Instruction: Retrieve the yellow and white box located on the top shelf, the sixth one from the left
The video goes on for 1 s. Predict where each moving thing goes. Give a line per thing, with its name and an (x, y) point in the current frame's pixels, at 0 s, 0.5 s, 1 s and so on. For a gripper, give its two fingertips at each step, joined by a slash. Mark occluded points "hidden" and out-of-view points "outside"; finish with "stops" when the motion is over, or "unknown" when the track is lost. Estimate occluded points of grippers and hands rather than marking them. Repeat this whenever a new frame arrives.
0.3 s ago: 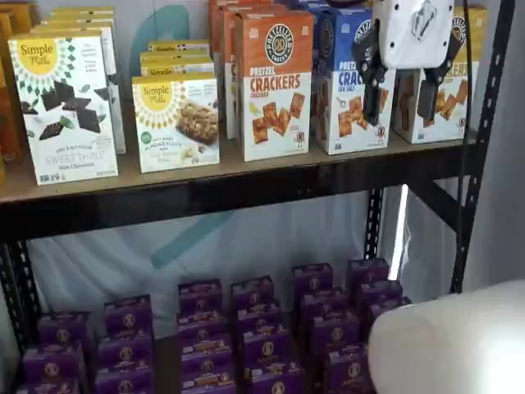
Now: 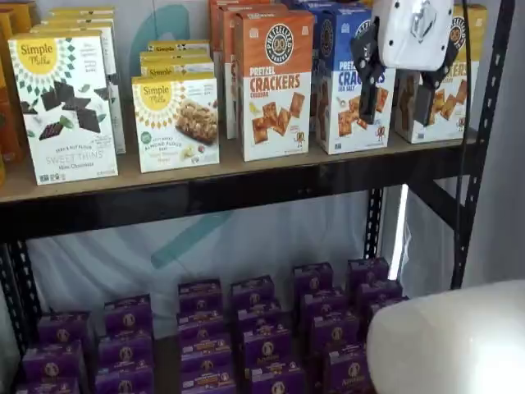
white and black gripper: (367, 122)/(422, 124) (377, 122)/(427, 112) (395, 96)/(442, 89)

